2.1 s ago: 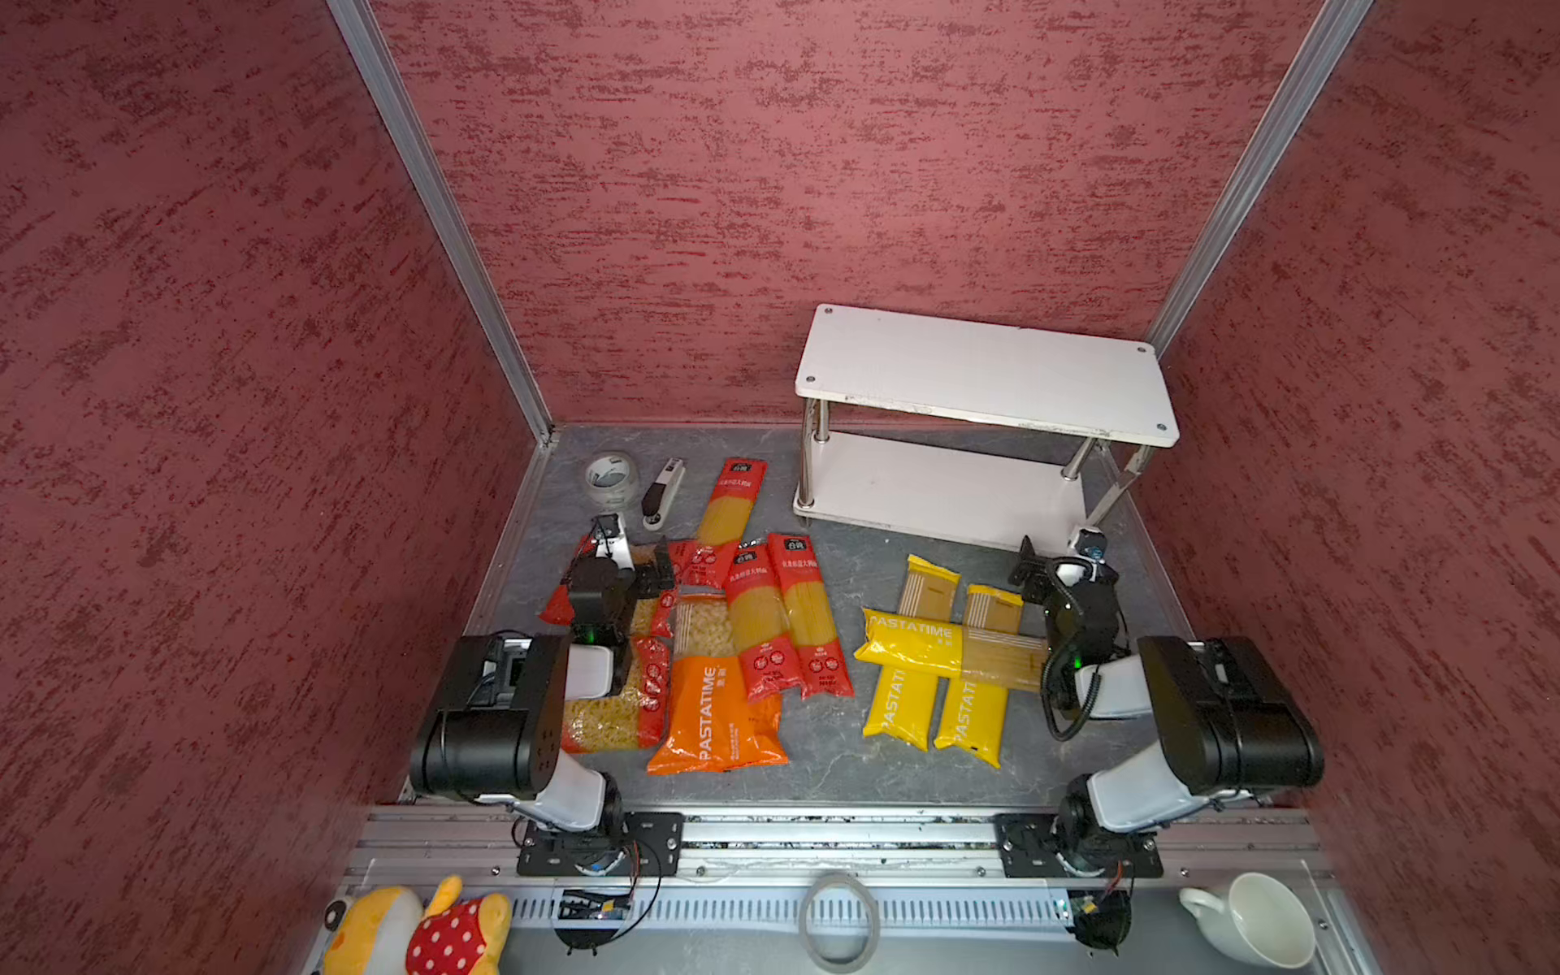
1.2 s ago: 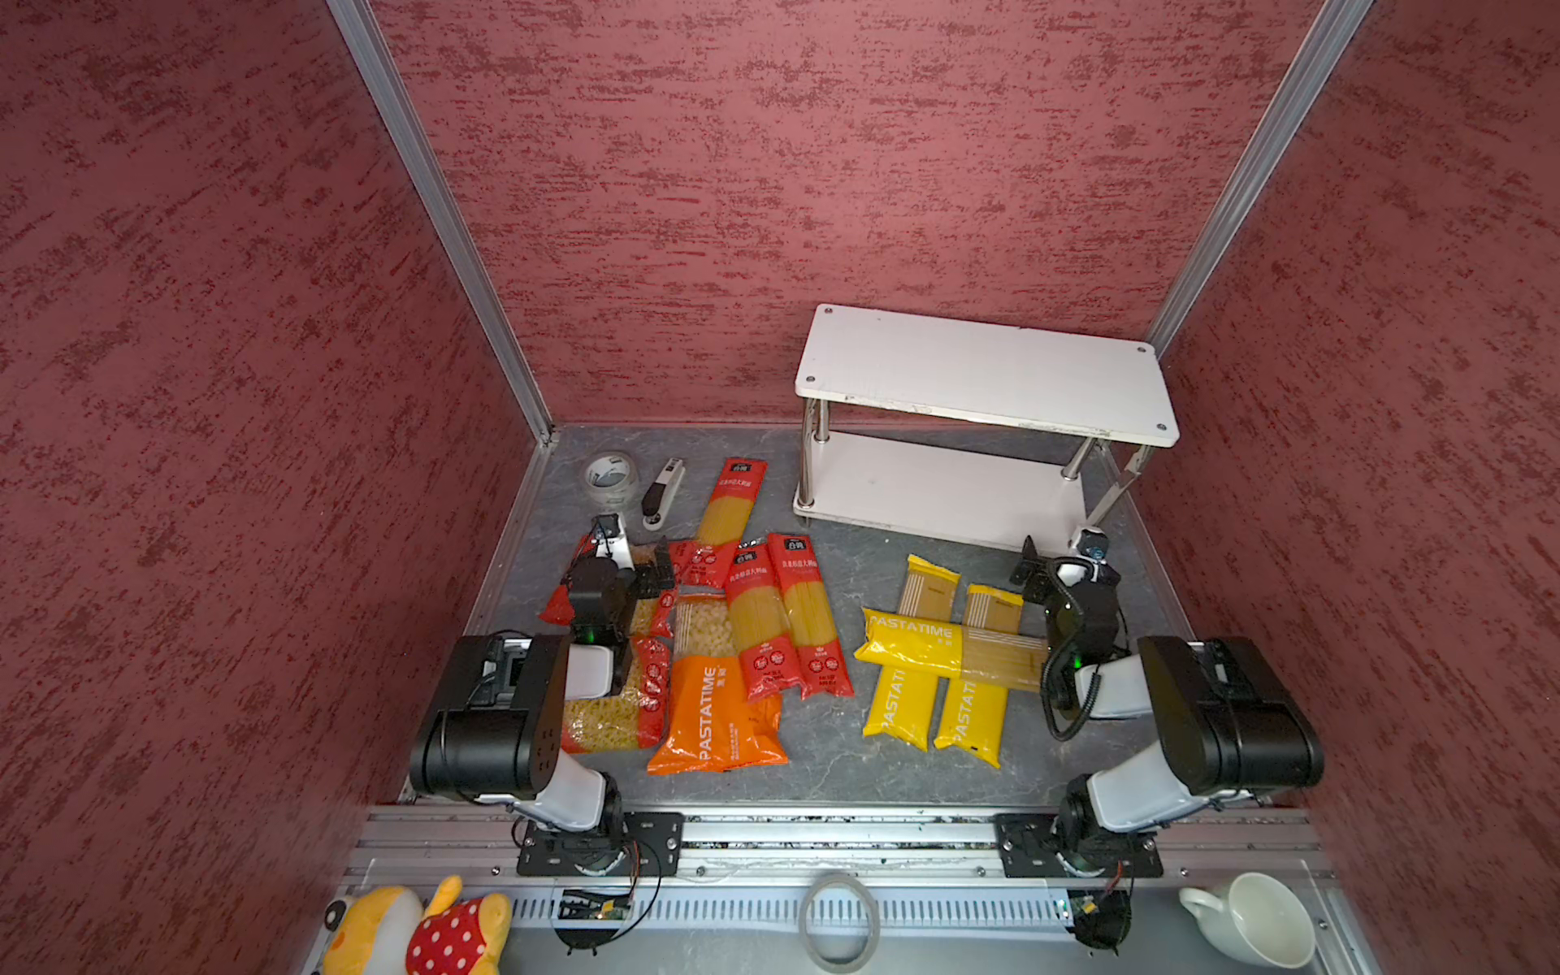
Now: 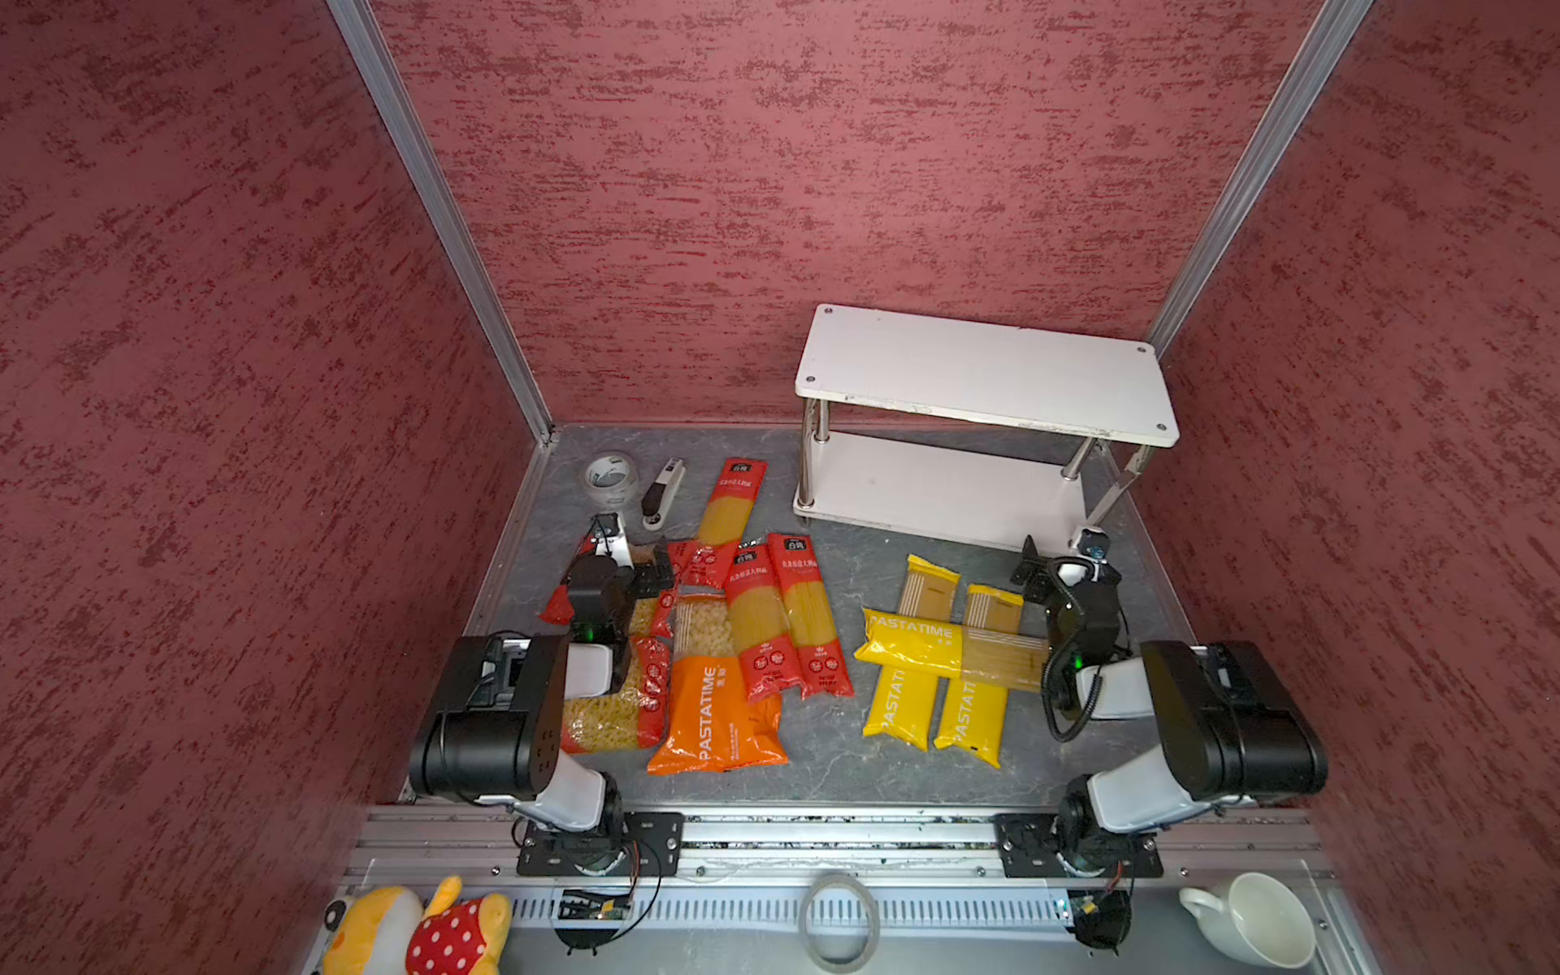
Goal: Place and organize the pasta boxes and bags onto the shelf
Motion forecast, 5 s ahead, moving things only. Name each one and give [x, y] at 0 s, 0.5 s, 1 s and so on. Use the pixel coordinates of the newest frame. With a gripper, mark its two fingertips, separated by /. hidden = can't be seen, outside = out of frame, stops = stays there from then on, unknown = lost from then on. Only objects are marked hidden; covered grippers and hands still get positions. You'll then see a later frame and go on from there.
robot's left gripper: [606, 544]/[663, 540] [601, 527]/[663, 516] [613, 537]/[670, 518] [666, 556]/[722, 543] [658, 556]/[702, 537] [715, 612]/[753, 596] [731, 647]/[753, 635] [742, 639]/[750, 635] [722, 628]/[735, 618] [706, 618]/[725, 595] [715, 617]/[731, 588]
robot's right gripper: [1032, 539]/[1091, 553] [1049, 486]/[1108, 512] [989, 519]/[1023, 545] [923, 543]/[957, 564] [835, 575]/[859, 583] [788, 611]/[808, 618] [765, 642]/[785, 650] [756, 641]/[768, 649] [760, 640]/[765, 644] [768, 646]/[772, 649] [769, 619]/[772, 621]

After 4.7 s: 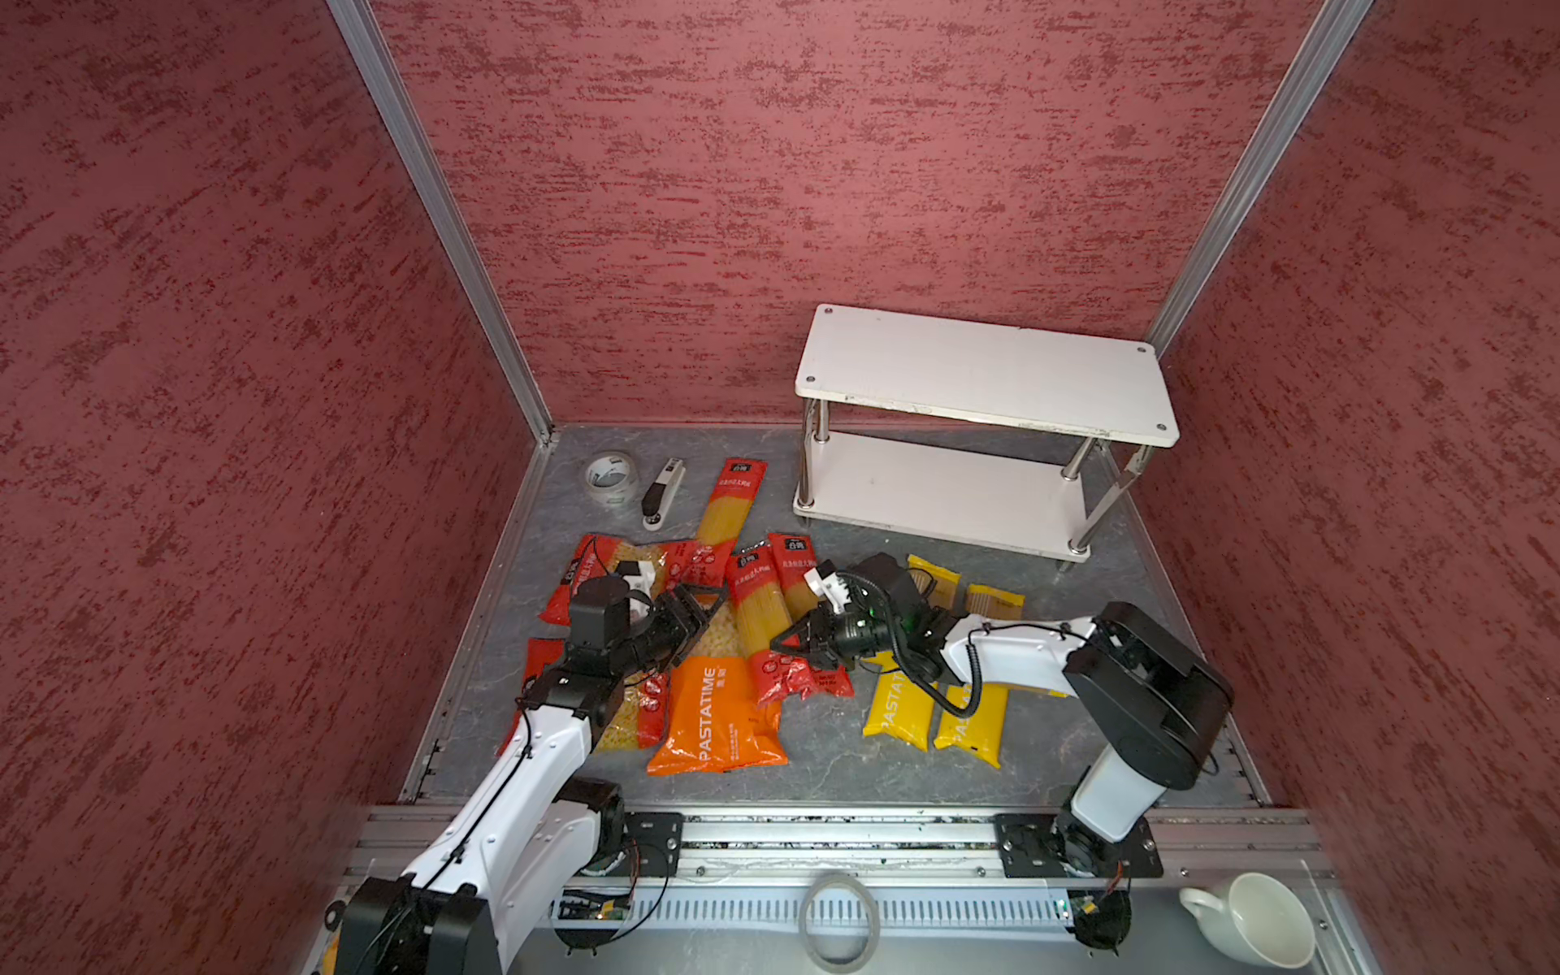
red spaghetti bag: [765, 624] [762, 596] [759, 569] [756, 541] [760, 507] [768, 477] [780, 461] [804, 438] [828, 384] [850, 327] [838, 335]
robot's left gripper: [708, 621]/[725, 594] [723, 591]/[737, 564] [744, 532]/[753, 517] [755, 514]/[758, 508] [759, 479]/[761, 475] [768, 438]/[769, 435] [773, 437]/[774, 433] [767, 436]/[772, 425] [749, 487]/[757, 477] [747, 503]/[757, 494] [763, 514]/[774, 505]
robot's right gripper: [771, 644]/[775, 647] [769, 611]/[772, 613] [763, 599]/[766, 600] [763, 586]/[766, 587] [774, 585]/[782, 586] [772, 562]/[777, 560] [780, 545]/[782, 545] [798, 519]/[800, 520] [828, 408]/[830, 414] [835, 365]/[838, 373] [825, 367]/[828, 376]

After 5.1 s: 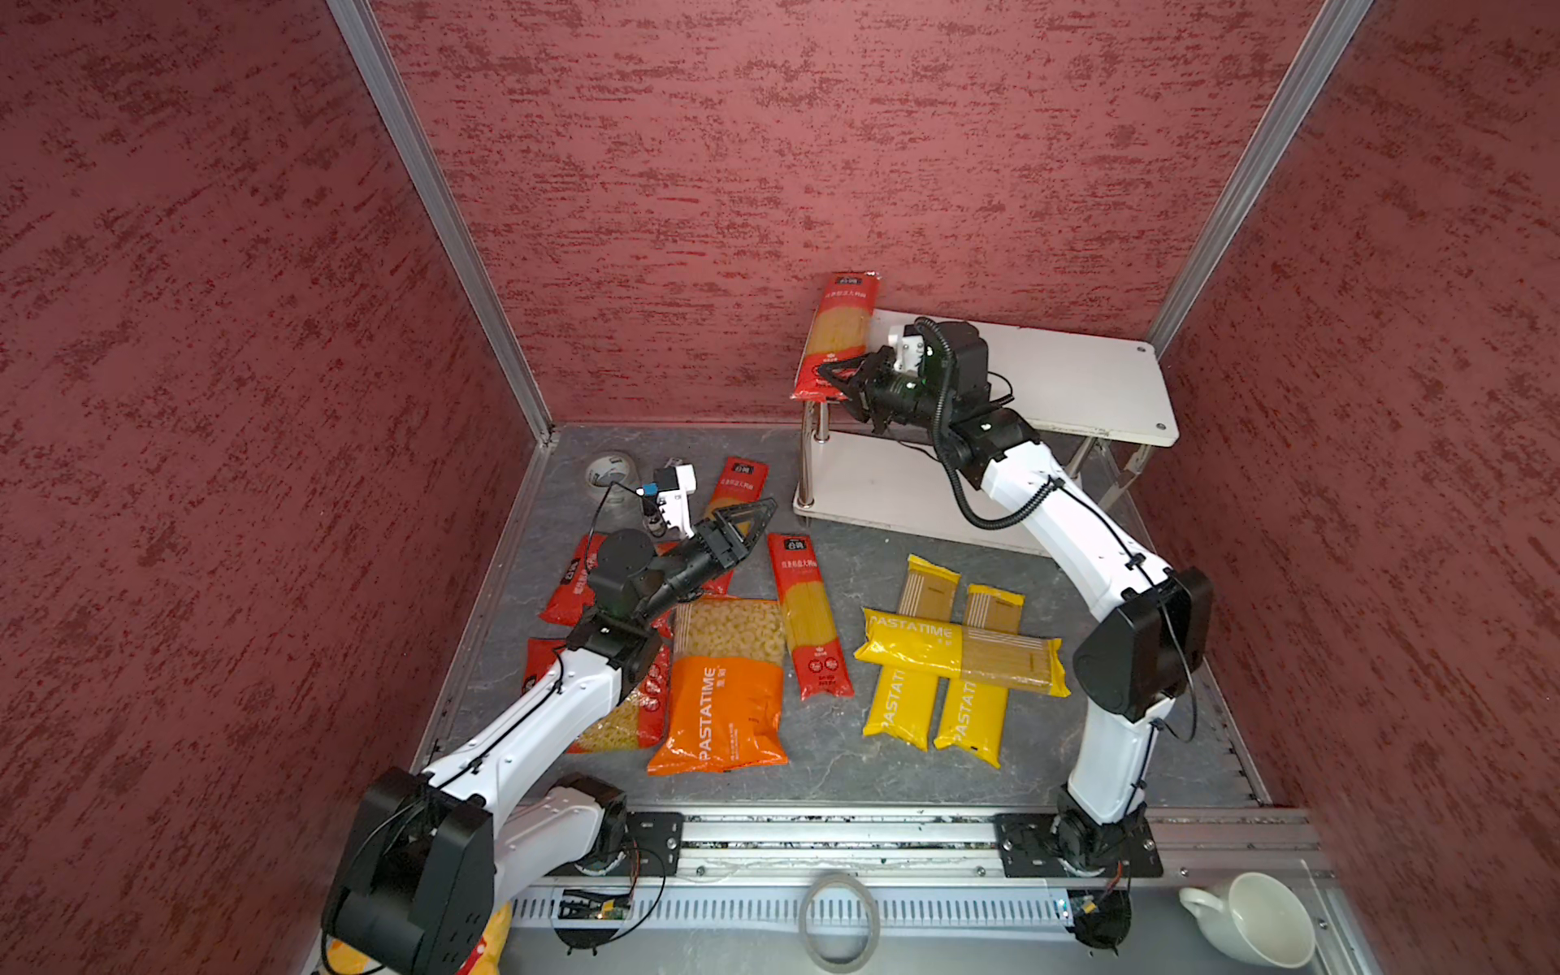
robot's left gripper: [763, 514]/[774, 504] [751, 498]/[763, 487] [789, 424]/[804, 410] [832, 407]/[838, 401] [823, 405]/[826, 403] [813, 401]/[816, 397] [788, 420]/[804, 405] [730, 533]/[763, 525] [747, 631]/[784, 623] [756, 628]/[792, 618] [743, 610]/[775, 597]
robot's right gripper: [826, 366]/[829, 375] [843, 374]/[853, 404] [860, 398]/[872, 422] [863, 388]/[869, 399] [856, 392]/[859, 398] [849, 390]/[852, 396] [857, 390]/[871, 412] [842, 534]/[860, 547] [819, 599]/[838, 606] [809, 604]/[830, 610] [812, 604]/[814, 604]

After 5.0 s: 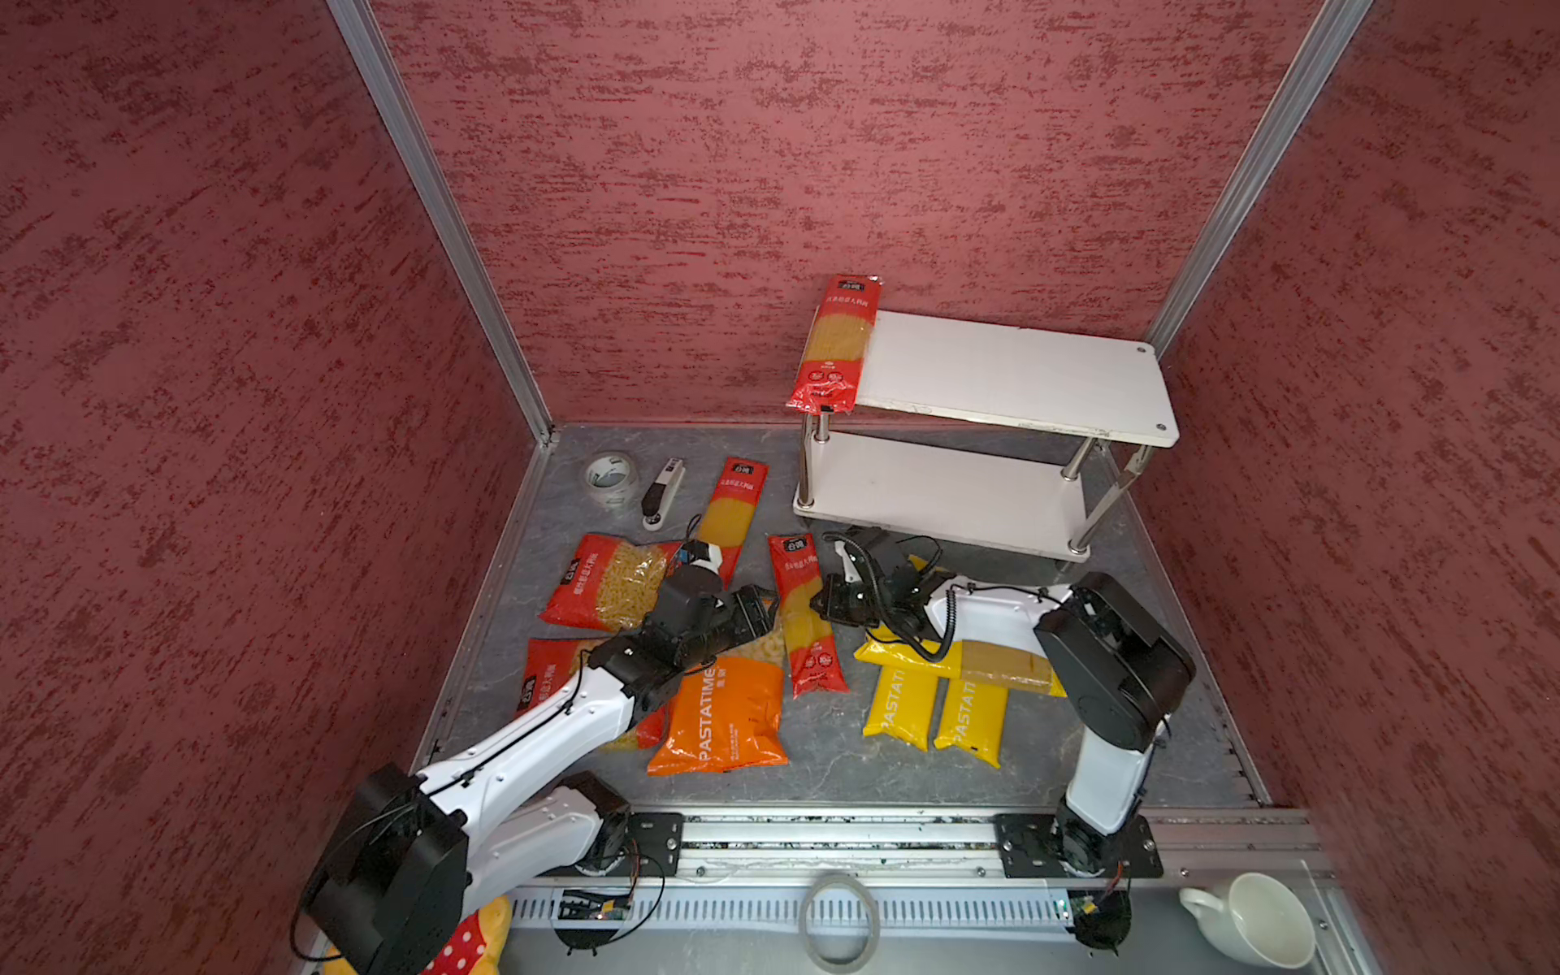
red spaghetti bag: [804, 614] [797, 607] [788, 595] [776, 573] [773, 558] [775, 521] [783, 488] [795, 482] [797, 473] [834, 397] [921, 310]
robot's left gripper: [744, 612]/[777, 598] [719, 593]/[749, 577] [713, 569]/[739, 557] [740, 513]/[761, 517] [762, 497]/[769, 502] [772, 467]/[777, 471] [778, 425]/[782, 429] [789, 418]/[792, 422] [786, 399]/[794, 406] [774, 397]/[789, 405] [762, 458]/[780, 463]
robot's right gripper: [812, 604]/[815, 605] [807, 609]/[810, 609] [788, 577]/[790, 576] [776, 572]/[778, 570] [780, 564]/[783, 561] [797, 559]/[817, 542] [811, 576]/[826, 561] [819, 565]/[823, 556] [821, 555]/[823, 551] [836, 486]/[838, 484] [918, 358]/[920, 361]

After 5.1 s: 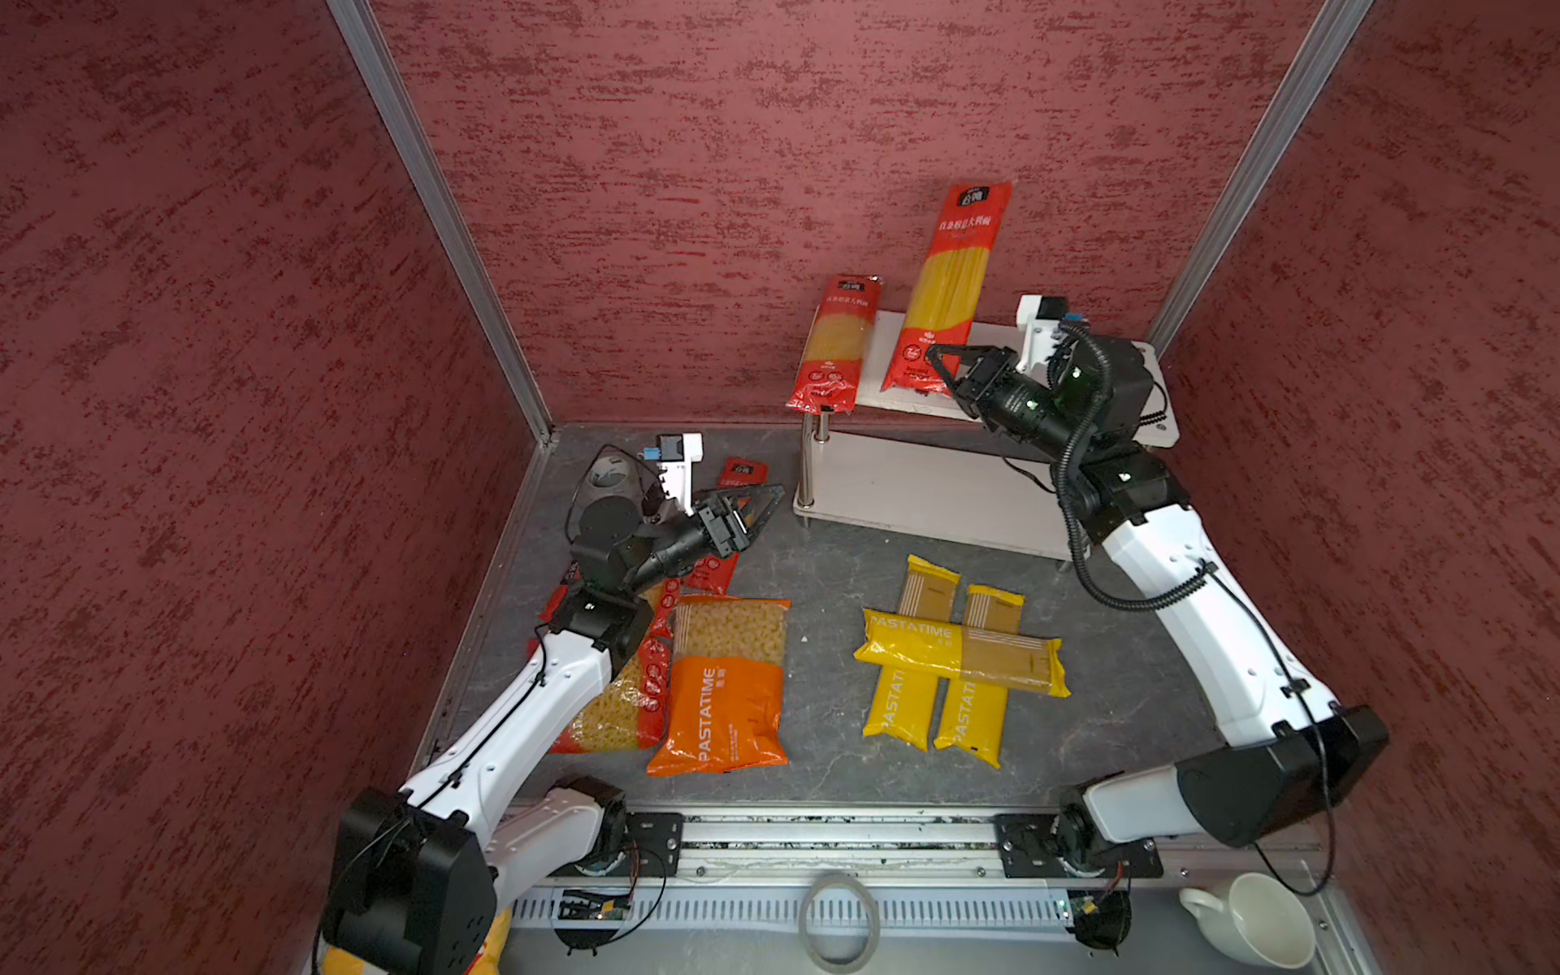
red spaghetti bag: [948, 288] [904, 346] stops
robot's left gripper: [764, 486]/[782, 488] [779, 515]/[801, 519] [780, 515]/[803, 520] [781, 515]/[804, 520] [782, 521]/[807, 526] [789, 526]/[814, 531] [791, 529]/[816, 534] [793, 537]/[820, 541] [771, 562]/[804, 562] [688, 538]/[722, 526] [682, 534]/[713, 519]
robot's right gripper: [930, 350]/[932, 354] [902, 378]/[904, 382] [900, 381]/[901, 386] [893, 379]/[896, 388] [903, 389]/[910, 412] [906, 399]/[910, 411] [905, 409]/[914, 432] [899, 486]/[910, 501] [849, 563]/[868, 572] [815, 589]/[837, 599] [748, 560]/[769, 572]

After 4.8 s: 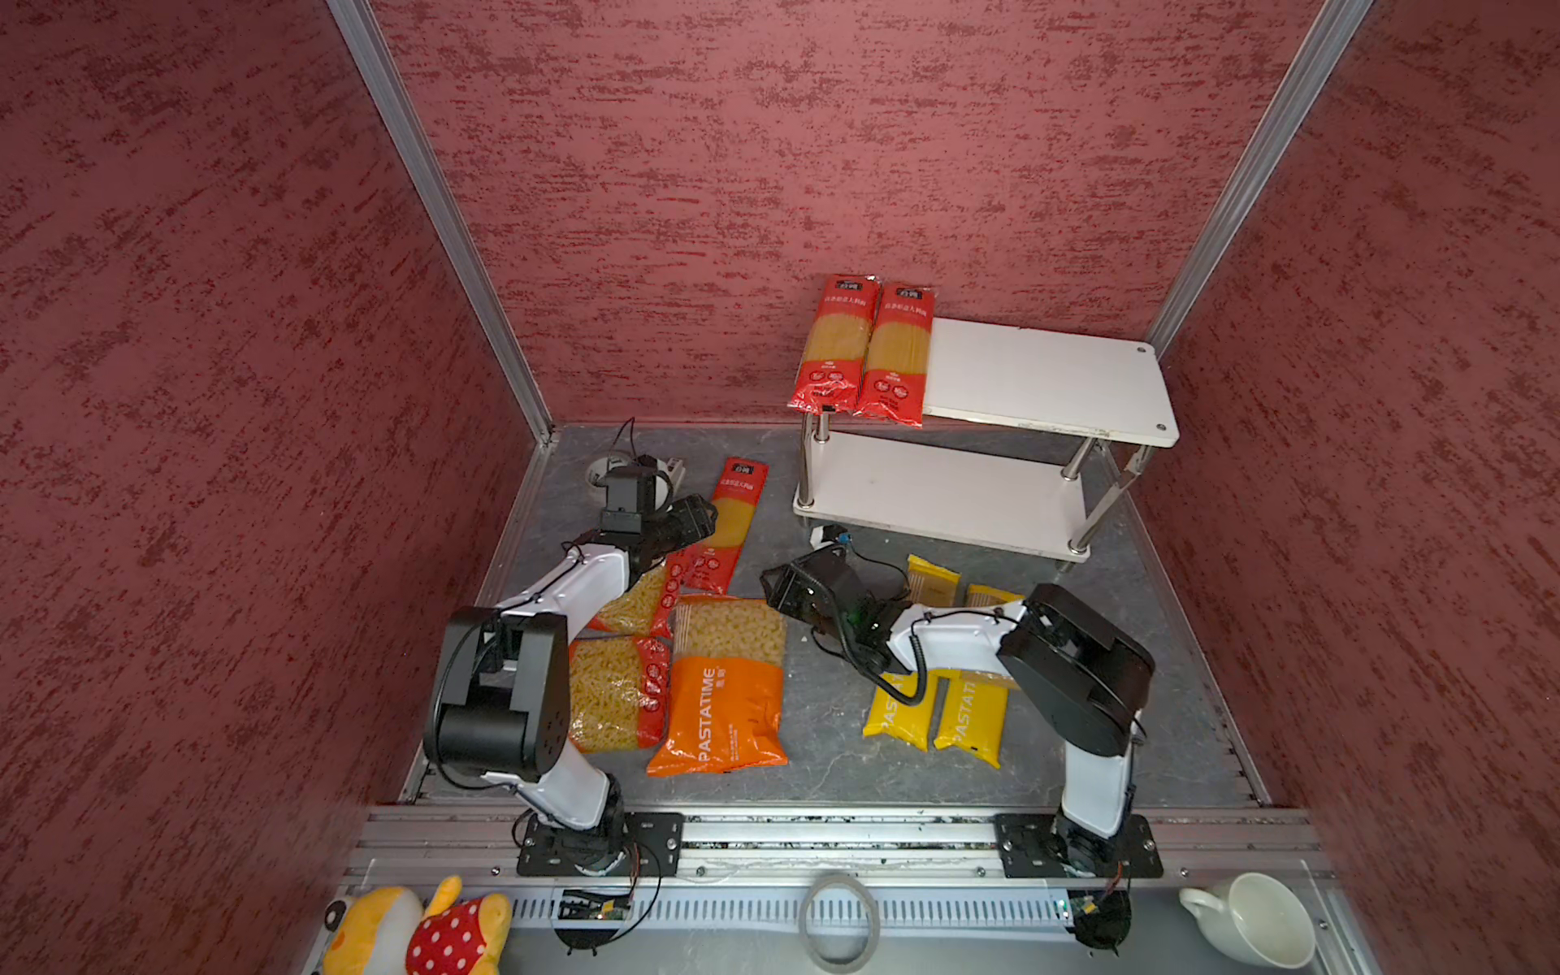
red spaghetti bag: [724, 524] [724, 524] [721, 523] [723, 544] [741, 580] [760, 609] [760, 609] [761, 608] [762, 606] [760, 600] [770, 580]
orange Pastatime pasta bag: [724, 687] [724, 687] [724, 687] [724, 687] [724, 687] [724, 687] [724, 687] [724, 689] [723, 692] [727, 688] [753, 668]
robot's left gripper: [683, 525]/[715, 511] [677, 545]/[708, 529] [679, 544]/[712, 530] [665, 539]/[701, 526] [686, 564]/[720, 550] [701, 607]/[734, 592] [722, 625]/[753, 610] [740, 619]/[757, 610] [741, 620]/[757, 612] [721, 598]/[744, 588] [711, 570]/[736, 564]
robot's right gripper: [767, 574]/[788, 584] [733, 556]/[754, 568] [720, 559]/[727, 563] [720, 567]/[722, 568] [761, 624]/[762, 625] [797, 610]/[812, 620] [779, 591]/[799, 602] [769, 592]/[778, 599] [774, 594]/[777, 597] [770, 586]/[772, 586] [779, 566]/[780, 565]

